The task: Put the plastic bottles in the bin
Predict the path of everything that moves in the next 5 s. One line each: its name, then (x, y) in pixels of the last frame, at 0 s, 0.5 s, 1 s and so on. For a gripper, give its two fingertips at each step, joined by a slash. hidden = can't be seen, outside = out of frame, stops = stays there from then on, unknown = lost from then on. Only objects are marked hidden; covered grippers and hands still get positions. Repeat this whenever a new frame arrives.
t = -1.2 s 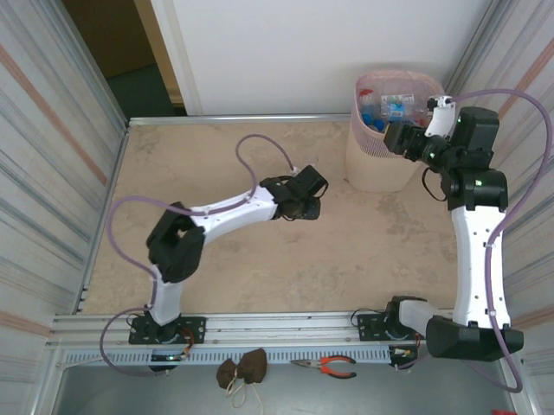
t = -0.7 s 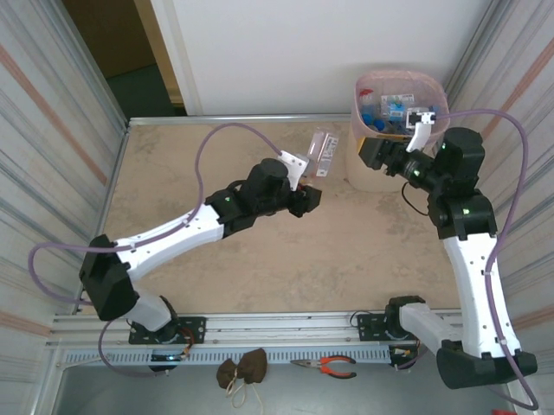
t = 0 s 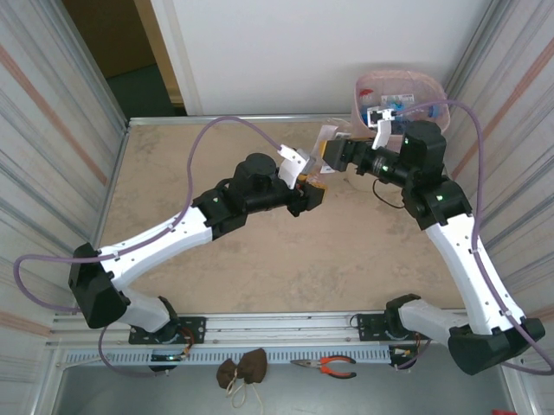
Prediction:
clear plastic bottle with white cap and label: (328, 150) (329, 150) (333, 141) (370, 107) (407, 83) (413, 80) (406, 81) (404, 86) stops
robot's left gripper: (318, 181)/(326, 190) (318, 181)/(327, 190) (315, 177)/(327, 189) (298, 171)/(315, 188) (290, 173)/(308, 190) (285, 173)/(304, 190) (284, 177)/(302, 192) (282, 177)/(301, 192) (279, 175)/(299, 190) (277, 173)/(296, 187) (276, 173)/(295, 186)
robot's right gripper: (322, 144)/(343, 142) (318, 144)/(335, 142) (320, 139)/(335, 138) (363, 93)/(379, 101) (421, 63)/(429, 83) (431, 63)/(432, 86) (418, 64)/(418, 91) (421, 61)/(421, 93) (431, 54)/(439, 80) (422, 47)/(430, 68) (418, 54)/(429, 73)

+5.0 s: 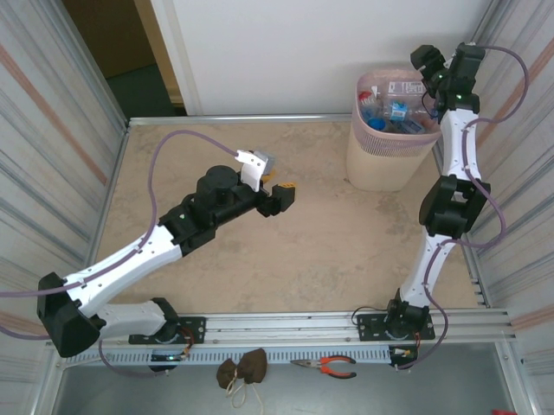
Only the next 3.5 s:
robot's left gripper: (276, 173)/(295, 186) (276, 173)/(295, 186) (274, 175)/(294, 188) (260, 175)/(282, 188) (209, 183)/(240, 193) (182, 198)/(215, 203) (173, 206)/(204, 213) (175, 198)/(204, 204)
robot's right gripper: (418, 54)/(429, 73) (410, 50)/(425, 67) (404, 64)/(418, 81) (409, 60)/(427, 78) (402, 114)/(431, 124) (389, 176)/(420, 182) (375, 206)/(404, 211) (372, 196)/(400, 199)

